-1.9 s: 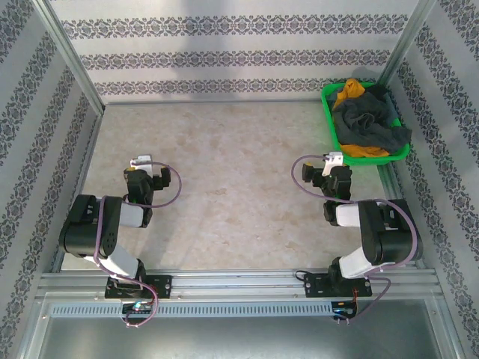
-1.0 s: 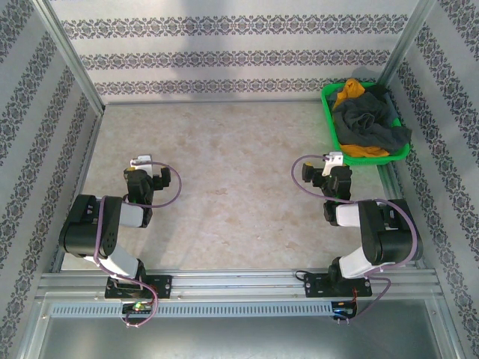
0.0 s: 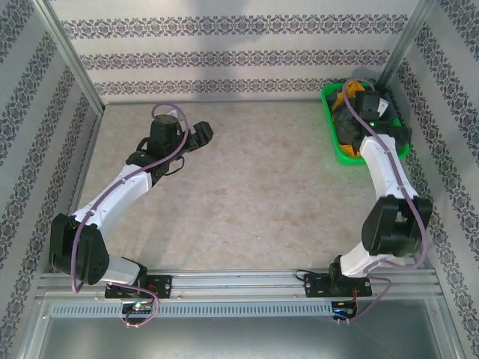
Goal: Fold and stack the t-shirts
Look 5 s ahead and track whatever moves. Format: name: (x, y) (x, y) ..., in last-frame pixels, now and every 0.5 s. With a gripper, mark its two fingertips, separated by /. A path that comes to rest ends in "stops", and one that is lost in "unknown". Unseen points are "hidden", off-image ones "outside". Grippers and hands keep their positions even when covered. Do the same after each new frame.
dark gray t-shirt: (367, 124) (367, 124) (365, 119) (314, 99) (214, 165) (214, 165) (215, 166) (225, 166) (237, 162) (251, 167) (251, 167)
robot's left gripper: (186, 139)/(207, 129) (195, 150)/(213, 142) (197, 150)/(209, 144) (191, 150)/(203, 143) (159, 157)/(177, 146) (159, 169)/(170, 157) (198, 163)/(207, 153) (206, 154)/(206, 153) (196, 133)/(205, 125) (207, 144)/(222, 141) (214, 140)/(229, 139)
robot's right gripper: (346, 119)/(369, 133) (347, 126)/(363, 137) (352, 117)/(353, 118) (316, 57)/(318, 57) (245, 144)/(260, 142) (235, 174)/(248, 176) (236, 189)/(237, 189) (259, 179)/(260, 179) (276, 165)/(276, 165) (291, 170)/(298, 173) (294, 176)/(304, 180)

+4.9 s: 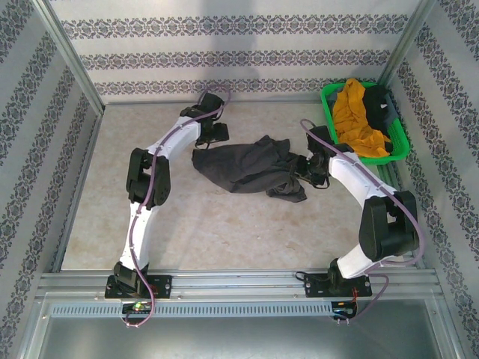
dark gray t-shirt: (251, 167) (251, 167) (250, 165) (246, 154) (242, 119) (234, 151) (230, 182) (230, 182) (230, 181) (221, 168) (216, 160)
robot's left gripper: (207, 141)/(223, 138) (226, 147)/(239, 148) (230, 153)/(230, 153) (213, 128)/(213, 128) (172, 63)/(172, 63) (148, 177)/(161, 165) (153, 167)/(165, 156) (178, 163)/(193, 155) (170, 174)/(184, 166) (156, 159)/(168, 149) (151, 142)/(163, 133)
robot's right gripper: (294, 175)/(303, 179) (292, 180)/(302, 185) (289, 184)/(297, 190) (293, 168)/(294, 168) (299, 88)/(300, 88) (298, 189)/(309, 194) (297, 174)/(307, 179) (297, 176)/(307, 182) (294, 168)/(304, 173) (283, 158)/(290, 161) (283, 147)/(290, 151)

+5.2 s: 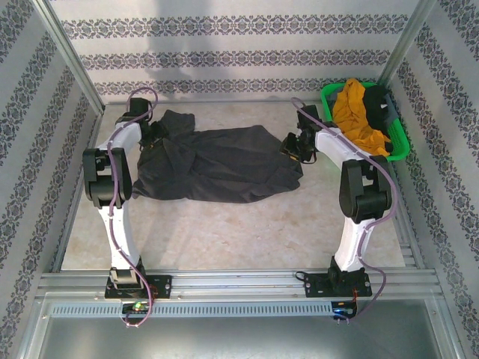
dark gray t-shirt: (216, 160) (216, 160) (217, 160) (214, 163) (211, 168) (207, 172) stops
robot's left gripper: (154, 143)/(165, 134) (168, 143)/(168, 143) (173, 150)/(174, 149) (177, 218)/(178, 218) (169, 226)/(176, 224) (151, 210)/(166, 198) (146, 218)/(157, 207) (146, 210)/(156, 200) (143, 207)/(154, 196) (148, 191)/(160, 179) (160, 186)/(171, 174)
robot's right gripper: (283, 152)/(291, 156) (284, 160)/(292, 165) (290, 151)/(297, 156) (290, 165)/(297, 170) (282, 164)/(290, 170) (278, 170)/(286, 176) (294, 160)/(294, 160) (299, 169)/(300, 169) (287, 158)/(295, 163) (301, 174)/(309, 179) (300, 177)/(300, 177)

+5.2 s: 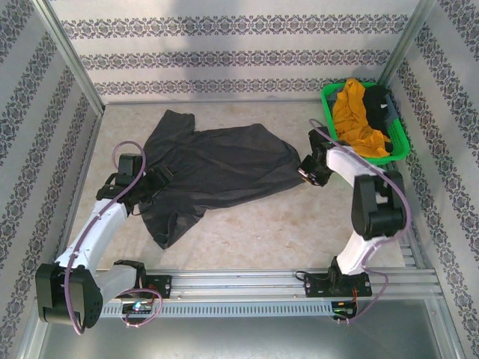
dark gray t-shirt: (207, 171) (217, 175) (220, 178) (220, 177) (218, 171) (222, 126) (226, 140) (222, 112) (215, 68) (217, 106) (220, 144)
robot's left gripper: (157, 188)/(168, 177) (143, 209)/(158, 197) (150, 222)/(160, 214) (159, 223)/(161, 222) (162, 186)/(162, 186) (135, 106)/(135, 106) (92, 81)/(92, 80) (146, 98)/(146, 98) (94, 16)/(94, 15) (124, 163)/(131, 149) (148, 190)/(155, 180)
robot's right gripper: (307, 179)/(308, 179) (324, 199)/(324, 199) (330, 197)/(331, 197) (329, 195)/(330, 195) (326, 177)/(326, 177) (337, 101)/(338, 101) (377, 88)/(377, 88) (317, 79)/(317, 79) (348, 11)/(348, 11) (323, 148)/(332, 157) (313, 172)/(321, 178)

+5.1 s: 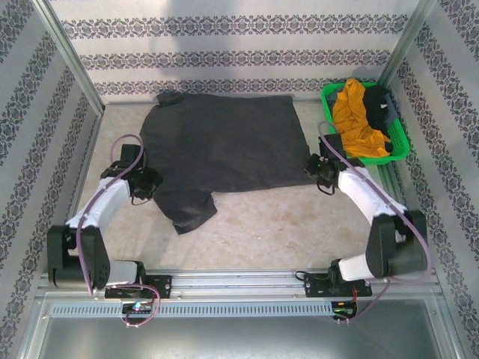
dark gray t-shirt: (221, 151) (221, 151) (221, 157) (222, 162) (222, 166) (222, 169) (222, 169) (223, 170) (225, 168) (227, 159) (227, 154)
robot's left gripper: (154, 189)/(160, 181) (164, 189)/(168, 184) (158, 203)/(163, 197) (157, 216)/(163, 206) (159, 245)/(168, 236) (168, 254)/(173, 249) (173, 243)/(173, 243) (165, 247)/(165, 247) (171, 209)/(171, 209) (169, 171)/(169, 171) (161, 160)/(161, 160)
robot's right gripper: (308, 169)/(314, 174) (296, 164)/(300, 167) (298, 183)/(303, 186) (301, 201)/(307, 204) (305, 196)/(313, 201) (313, 209)/(321, 216) (316, 214)/(320, 218) (321, 216)/(321, 216) (317, 208)/(317, 209) (314, 179)/(314, 180) (312, 171)/(313, 171)

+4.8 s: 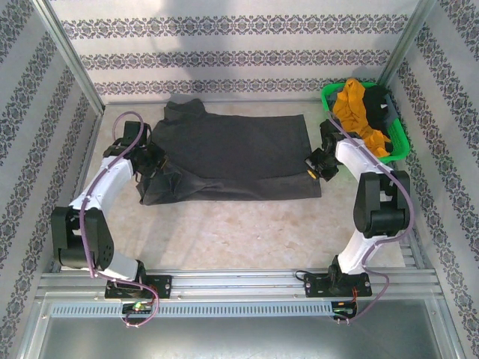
dark gray t-shirt: (227, 155) (227, 153) (227, 153) (227, 153) (227, 153) (227, 155) (227, 168) (228, 181) stops
robot's left gripper: (164, 162)/(164, 162) (160, 155)/(160, 155) (153, 157)/(163, 145) (140, 198)/(149, 187) (145, 202)/(150, 195) (144, 197)/(144, 196) (142, 226)/(142, 226) (145, 213)/(151, 201) (173, 224)/(178, 213) (180, 207)/(180, 207) (199, 182)/(199, 182)
robot's right gripper: (313, 174)/(313, 174) (312, 167)/(312, 167) (307, 157)/(312, 162) (312, 177)/(320, 185) (309, 184)/(315, 190) (315, 192)/(315, 192) (321, 227)/(321, 228) (300, 194)/(308, 201) (253, 185)/(260, 189) (253, 185)/(260, 188) (259, 181)/(264, 185)

